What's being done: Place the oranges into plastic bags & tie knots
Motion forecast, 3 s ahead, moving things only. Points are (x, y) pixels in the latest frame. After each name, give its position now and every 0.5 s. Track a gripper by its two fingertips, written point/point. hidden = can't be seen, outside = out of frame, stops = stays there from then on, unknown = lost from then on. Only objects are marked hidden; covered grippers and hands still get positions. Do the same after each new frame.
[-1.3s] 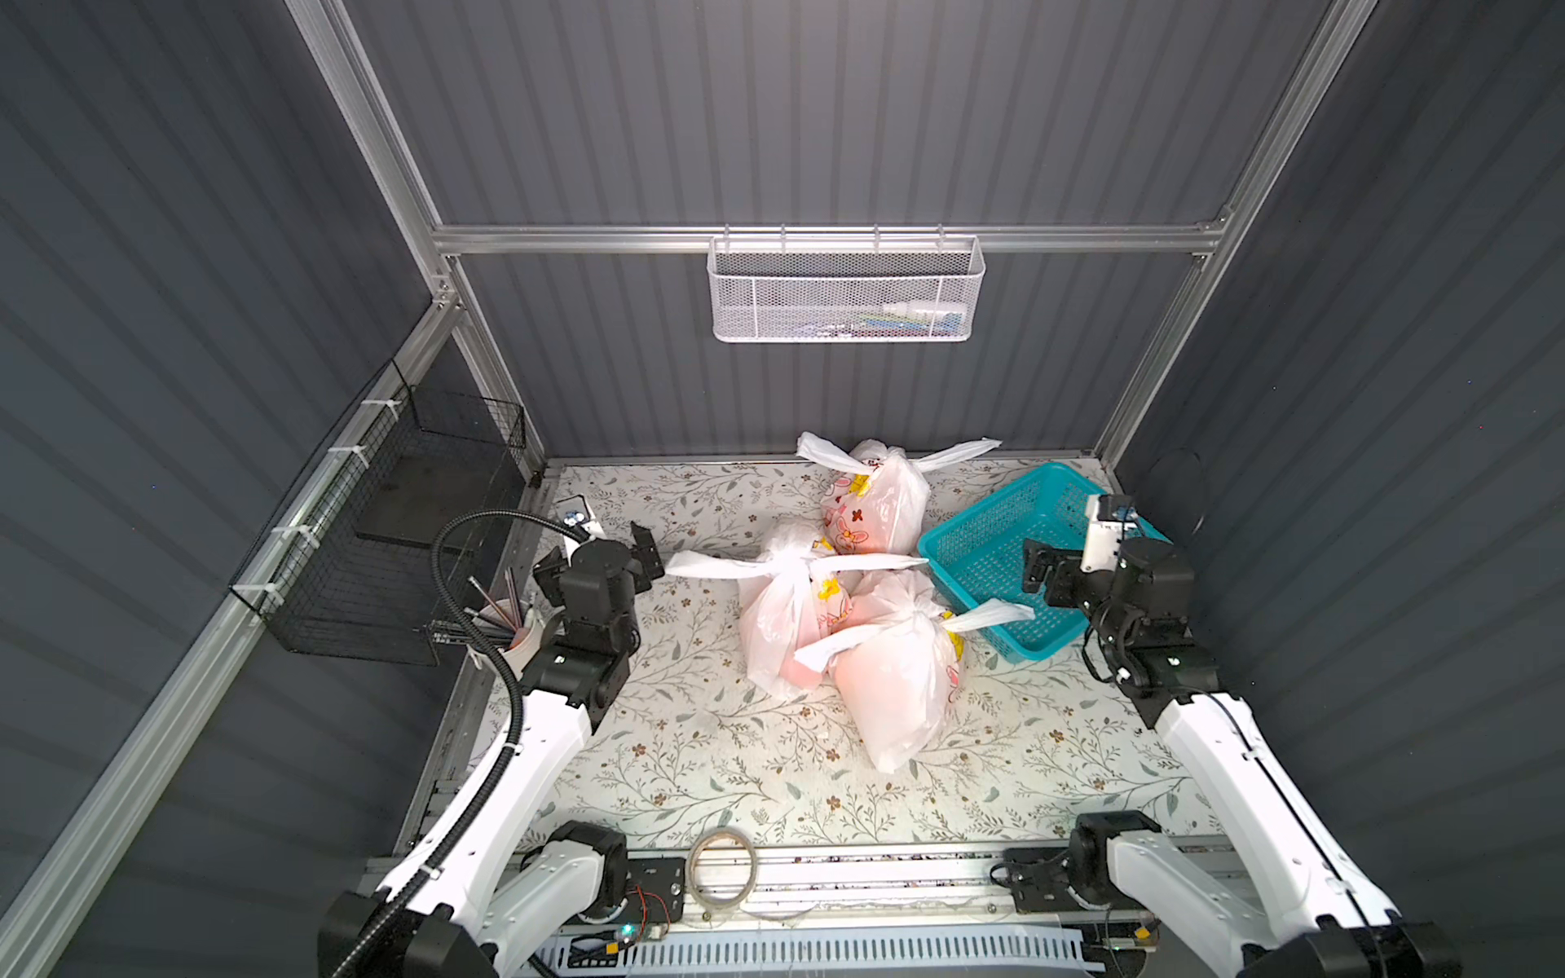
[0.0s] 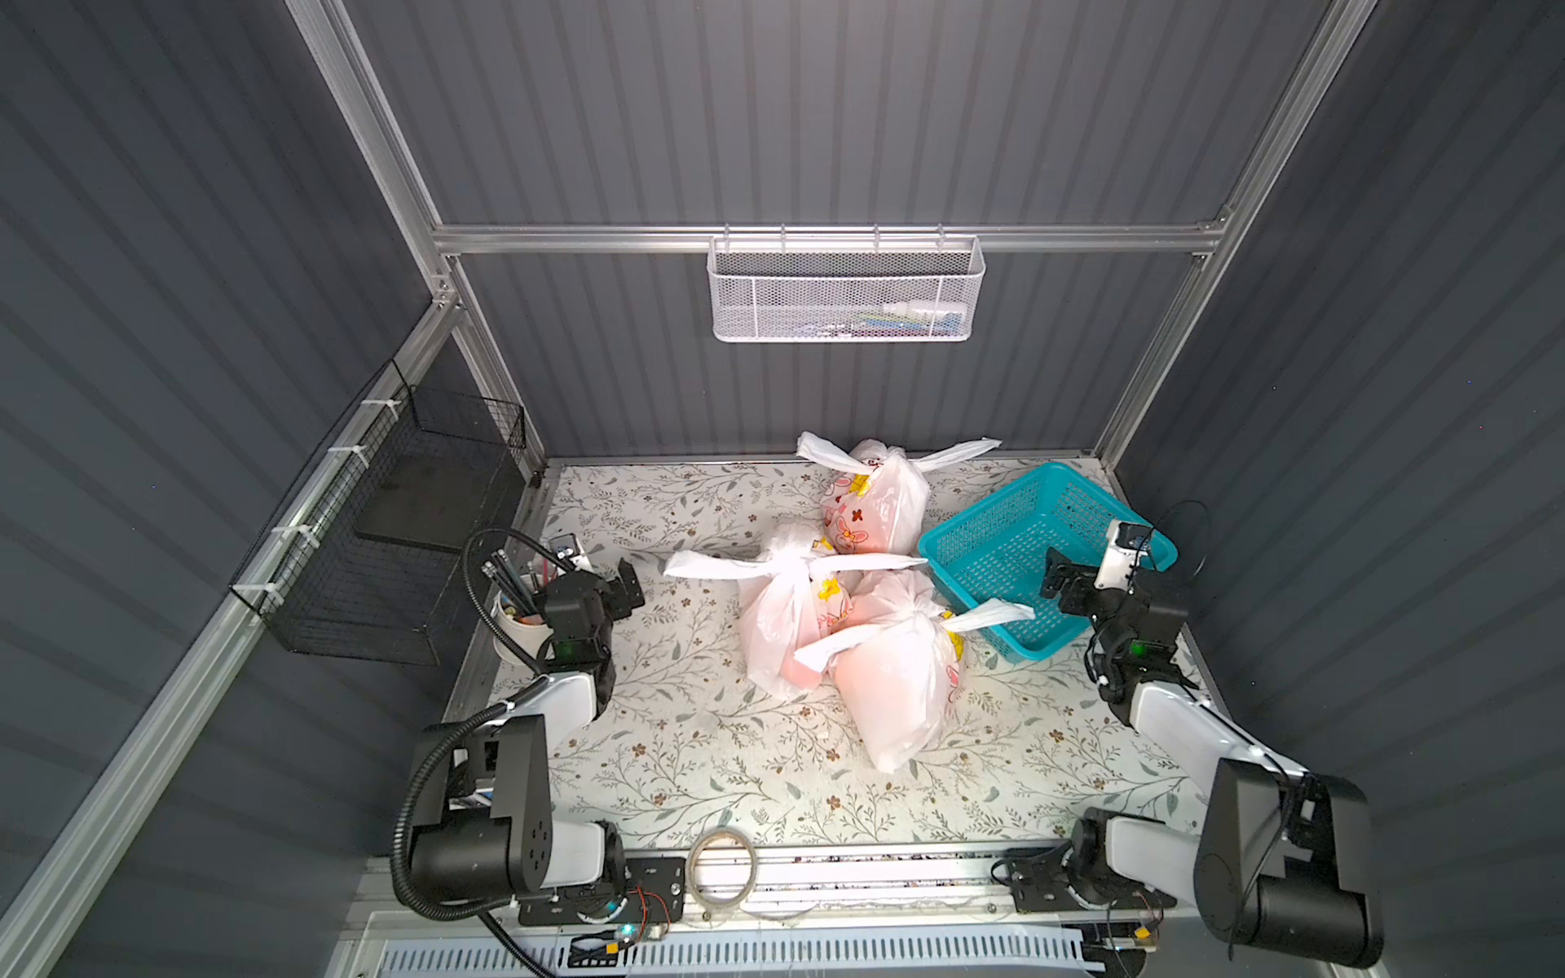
white cup: (521, 626) (534, 605) (543, 592) stops
robot's left gripper: (561, 580)/(620, 563) (579, 593)/(638, 581) (593, 594)/(650, 586) (605, 604)/(660, 599) (612, 591)/(667, 588) stops
robot's right gripper: (1053, 551)/(1113, 559) (1026, 567)/(1083, 569) (1027, 563)/(1085, 567) (1027, 563)/(1086, 567) (1028, 563)/(1086, 567) (1028, 563)/(1086, 567) (1034, 583)/(1093, 590)

